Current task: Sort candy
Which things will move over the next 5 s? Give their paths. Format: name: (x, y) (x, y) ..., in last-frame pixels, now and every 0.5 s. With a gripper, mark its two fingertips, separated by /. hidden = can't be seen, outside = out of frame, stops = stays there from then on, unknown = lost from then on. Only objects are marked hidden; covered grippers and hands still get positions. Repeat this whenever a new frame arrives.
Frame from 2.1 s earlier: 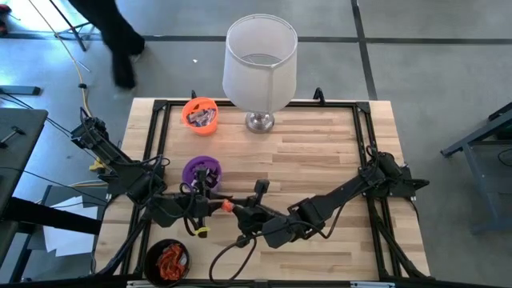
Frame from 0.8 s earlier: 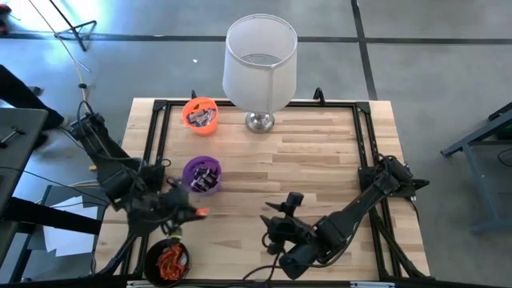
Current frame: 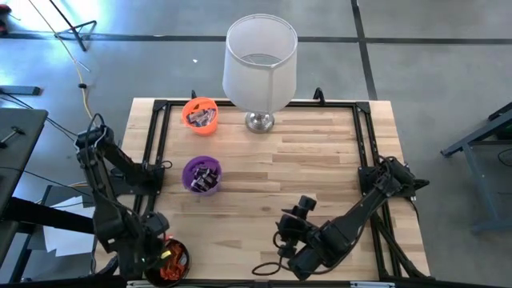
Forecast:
orange wrapped candy: (166, 238) (173, 250) stops
robot's left gripper: (159, 246)/(160, 247) (165, 247)/(167, 250) (203, 205)/(205, 209) (184, 187)/(184, 192) (184, 191)/(184, 196) stops
robot's right gripper: (277, 221)/(282, 210) (289, 231)/(294, 220) (295, 230)/(301, 219) (303, 215)/(308, 203) (309, 202)/(312, 191) (313, 201)/(310, 190) (308, 193)/(305, 183) (305, 180)/(304, 170) (305, 171)/(304, 162) stops

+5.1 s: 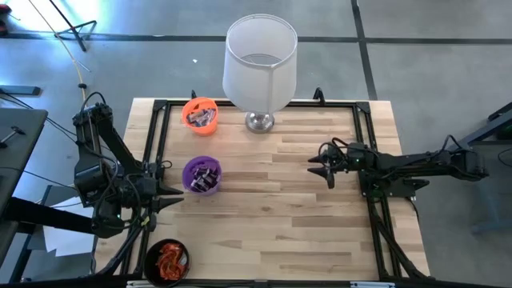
robot's left gripper: (184, 194)/(184, 199) (184, 191)/(185, 196) (187, 200)/(187, 204) (188, 203)/(189, 208) (189, 204)/(189, 209) (222, 248)/(221, 253) (231, 238)/(229, 243) (206, 206)/(204, 210) (195, 195)/(194, 199) (194, 191)/(192, 195) (201, 165)/(201, 168)
robot's right gripper: (307, 169)/(307, 161) (309, 170)/(309, 162) (315, 164)/(315, 156) (324, 153)/(324, 144) stops

